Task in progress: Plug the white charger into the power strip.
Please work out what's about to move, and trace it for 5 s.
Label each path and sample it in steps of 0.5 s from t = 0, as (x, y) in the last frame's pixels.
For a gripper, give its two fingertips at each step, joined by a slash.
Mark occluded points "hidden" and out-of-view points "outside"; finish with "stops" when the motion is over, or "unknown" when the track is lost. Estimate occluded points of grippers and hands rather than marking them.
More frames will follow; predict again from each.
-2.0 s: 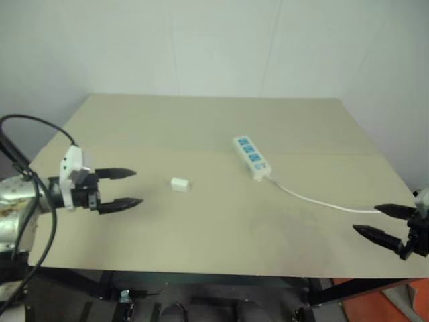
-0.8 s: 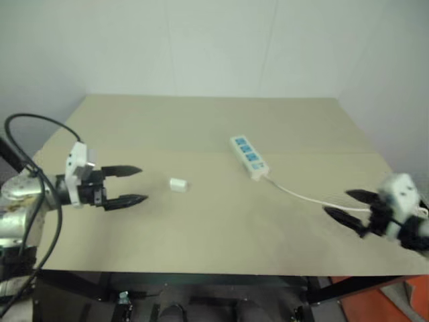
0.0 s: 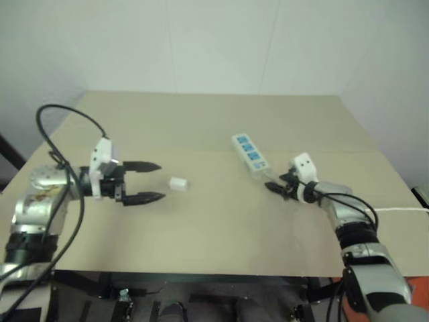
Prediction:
white charger: (179, 184) (179, 184) (179, 184) (179, 184) (179, 184) (179, 184) (179, 184) (179, 184) (179, 184) (187, 178) (200, 166)
white power strip with blue sockets: (251, 158) (250, 158) (250, 175) (250, 175) (249, 175) (246, 176) (244, 176) (243, 176) stops
left gripper: (162, 167)/(166, 195) (165, 169)/(169, 197) (170, 170)/(173, 199) (170, 170)/(173, 199) (173, 168)/(175, 197) (183, 164)/(181, 192) (193, 160)/(188, 186) (193, 167)/(186, 191) (186, 174)/(183, 196) (192, 171)/(191, 187) (206, 160)/(204, 172)
right gripper: (278, 176)/(264, 184) (270, 183)/(265, 186) (272, 196)/(262, 202) (275, 187)/(254, 195) (269, 185)/(248, 192) (268, 185)/(246, 192) (266, 185)/(244, 192) stops

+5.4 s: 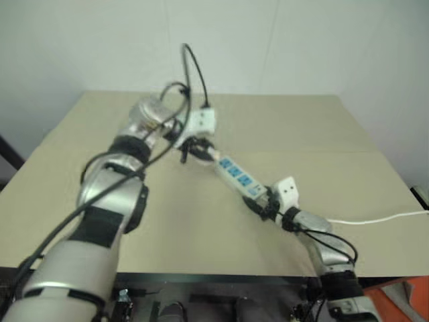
white charger: (210, 157) (209, 169) (204, 196) (204, 202) (203, 205) (202, 207) (202, 209) (202, 210) (201, 211) (205, 210) (208, 209)
white power strip with blue sockets: (240, 179) (213, 198) (190, 214) (190, 214) (190, 214) (191, 214) (192, 214) (192, 215) (192, 215) (195, 214) (198, 213)
left gripper: (217, 152)/(214, 160) (216, 160)/(216, 170) (208, 184)/(210, 195) (209, 191)/(210, 201) (208, 195)/(209, 204) (207, 197)/(208, 207) (206, 200)/(207, 210) (206, 201)/(207, 212) (198, 199)/(198, 218) (173, 189)/(173, 213) (149, 185)/(151, 212)
right gripper: (263, 187)/(242, 197) (239, 195)/(226, 214) (217, 202)/(212, 227) (217, 202)/(212, 227) (217, 202)/(211, 227) (217, 203)/(211, 227) (218, 204)/(212, 227) (219, 204)/(212, 228) (218, 206)/(212, 229) (238, 202)/(234, 228) (270, 200)/(266, 229)

